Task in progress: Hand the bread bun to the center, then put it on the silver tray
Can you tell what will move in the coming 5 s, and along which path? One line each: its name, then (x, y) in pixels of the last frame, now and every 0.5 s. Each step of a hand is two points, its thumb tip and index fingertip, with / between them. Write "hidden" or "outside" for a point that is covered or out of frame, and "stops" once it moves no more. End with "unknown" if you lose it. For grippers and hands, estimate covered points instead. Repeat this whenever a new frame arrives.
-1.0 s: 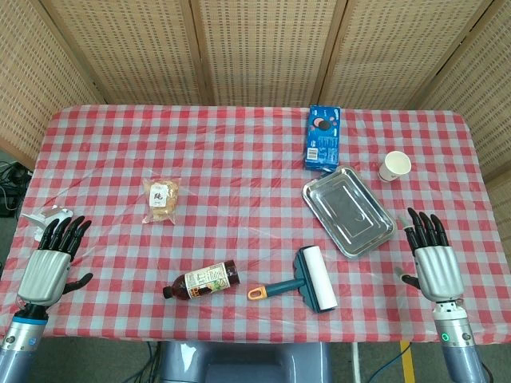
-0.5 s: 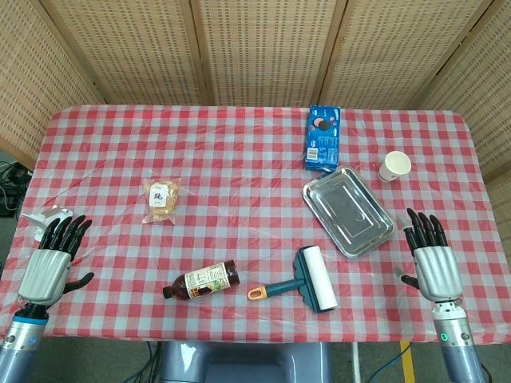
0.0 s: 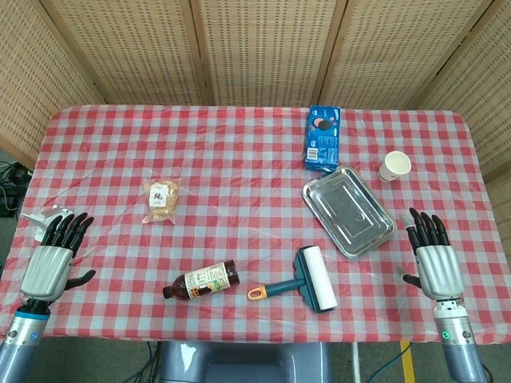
packaged bread bun: (161, 200) (161, 200) (161, 200) (163, 201) (164, 200) (180, 192) (231, 195) (272, 208) (275, 212) stops
left robot hand: (95, 272)/(93, 218) (120, 241)/(129, 187) (141, 223)/(160, 176) (152, 217)/(175, 172) (157, 212)/(171, 183) (170, 203)/(186, 173) (221, 206)/(241, 176) (258, 214)/(285, 168) (236, 211)/(256, 163) (149, 215)/(156, 161) (111, 248)/(106, 194)
right robot hand: (397, 268)/(402, 215) (398, 267)/(403, 213) (404, 263)/(413, 209) (411, 260)/(422, 207) (410, 259)/(421, 205) (409, 258)/(420, 204) (418, 255)/(433, 201) (425, 255)/(444, 199) (423, 255)/(442, 201) (413, 258)/(426, 204) (397, 256)/(405, 203)

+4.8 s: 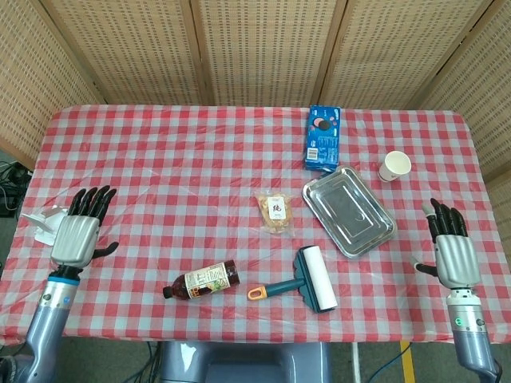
packaged bread bun: (275, 212) (275, 212) (275, 212) (275, 212) (275, 211) (274, 210) (277, 209) (292, 202) (338, 191) (352, 204) (352, 207)
left robot hand: (118, 244)/(116, 190) (101, 255)/(92, 200) (99, 255)/(90, 199) (98, 255)/(89, 199) (97, 254)/(87, 197) (98, 252)/(87, 196) (98, 252)/(88, 195) (99, 252)/(89, 196) (100, 254)/(93, 199) (102, 256)/(96, 201) (103, 256)/(97, 201)
right robot hand: (411, 259)/(422, 205) (376, 253)/(378, 200) (313, 242)/(306, 188) (261, 234)/(247, 181) (268, 234)/(253, 185) (275, 233)/(264, 189) (280, 228)/(270, 188) (294, 219)/(285, 180) (339, 209)/(336, 169) (354, 221)/(352, 182) (361, 220)/(359, 174)

